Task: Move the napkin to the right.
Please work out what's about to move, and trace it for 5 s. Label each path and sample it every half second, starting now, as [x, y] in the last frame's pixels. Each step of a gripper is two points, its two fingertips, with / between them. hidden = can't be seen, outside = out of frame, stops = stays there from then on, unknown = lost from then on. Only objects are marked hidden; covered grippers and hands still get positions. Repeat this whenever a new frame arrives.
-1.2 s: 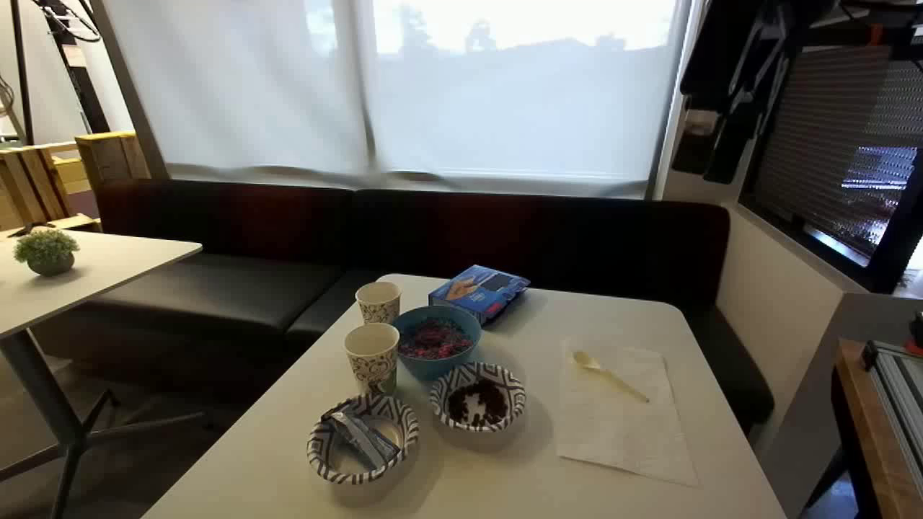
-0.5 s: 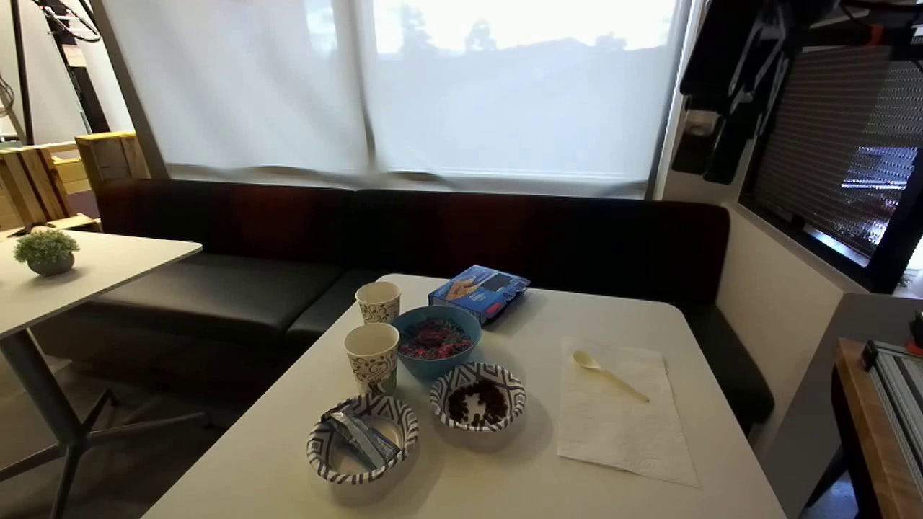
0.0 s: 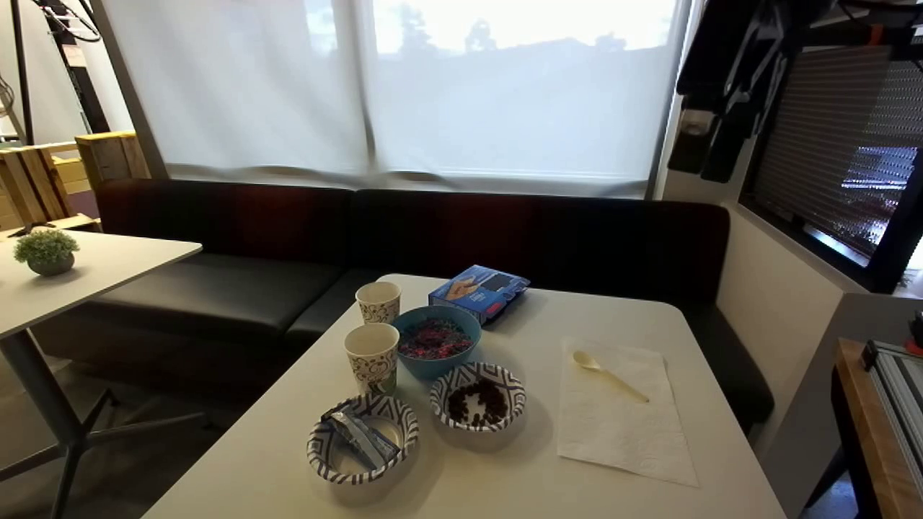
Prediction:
white paper napkin: [622, 407] [622, 407] [622, 407] [622, 407] [622, 407] [622, 407] [622, 407] [622, 407] [621, 405] [616, 396] [599, 378]
cream plastic spoon: [609, 375] [609, 375] [609, 375] [609, 375] [609, 375] [609, 375] [609, 375] [609, 375] [608, 374] [607, 369] [589, 354]
gripper: [709, 180]/[682, 172] [696, 229]/[653, 241] [643, 276]/[603, 294] [635, 273]/[593, 287] [636, 271]/[593, 285] [632, 269]/[591, 284] [630, 304]/[591, 323] [628, 347]/[591, 367] [632, 371]/[595, 391] [627, 370]/[591, 389] [606, 353]/[574, 372]

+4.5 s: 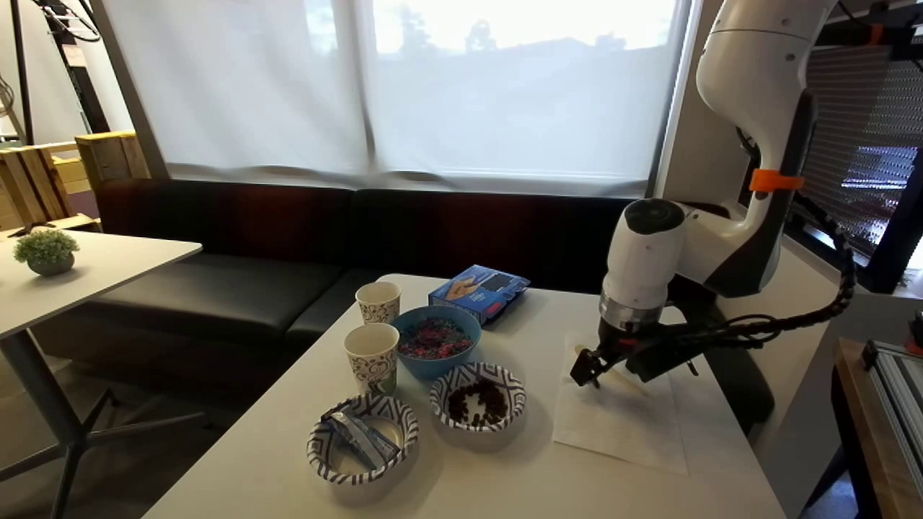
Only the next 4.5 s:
white paper napkin: [616, 395] [598, 377] [578, 367] [559, 359] [549, 355] stops
cream plastic spoon: [607, 369] [588, 353] [569, 345] [552, 339] [543, 335] stops
gripper: [627, 370]/[590, 389] [605, 351]/[573, 370] [583, 338]/[555, 357] [561, 334]/[535, 353] [544, 326]/[519, 344] [536, 320]/[512, 338] [584, 327]/[556, 346] [670, 354]/[640, 379] [678, 357]/[649, 383] [681, 338]/[651, 362]

